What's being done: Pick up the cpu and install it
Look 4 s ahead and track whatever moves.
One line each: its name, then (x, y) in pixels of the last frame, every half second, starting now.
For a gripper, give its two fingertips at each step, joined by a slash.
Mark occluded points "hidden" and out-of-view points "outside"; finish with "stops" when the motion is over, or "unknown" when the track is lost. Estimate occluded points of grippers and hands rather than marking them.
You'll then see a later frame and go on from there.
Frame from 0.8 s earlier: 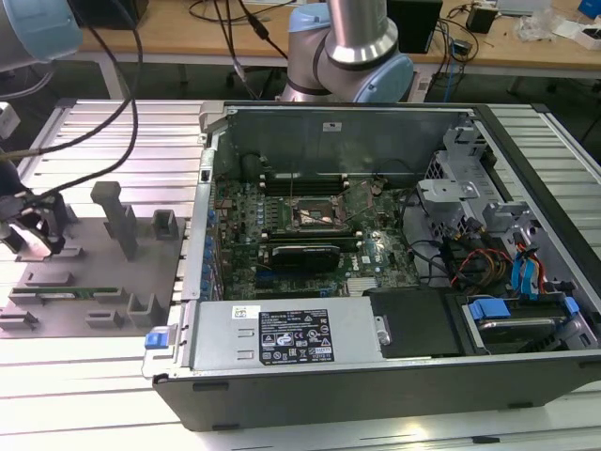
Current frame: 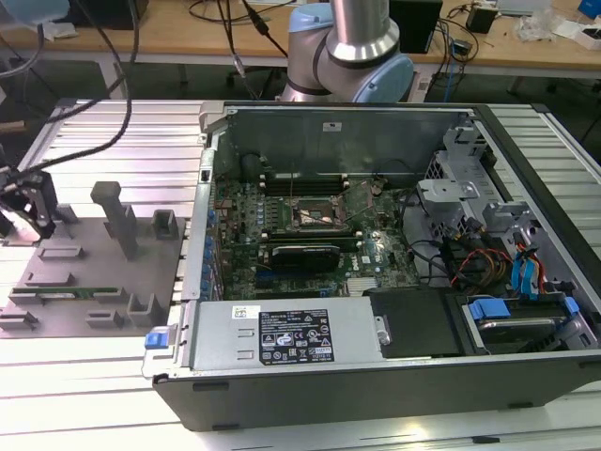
silver square CPU: (23, 231) (14, 218) (6, 206) (0, 194) hidden hidden hidden hidden hidden
gripper: (52, 238)/(17, 238) (43, 225)/(7, 225) (34, 212)/outside (25, 199)/outside (16, 186)/outside (6, 169)/outside outside outside outside

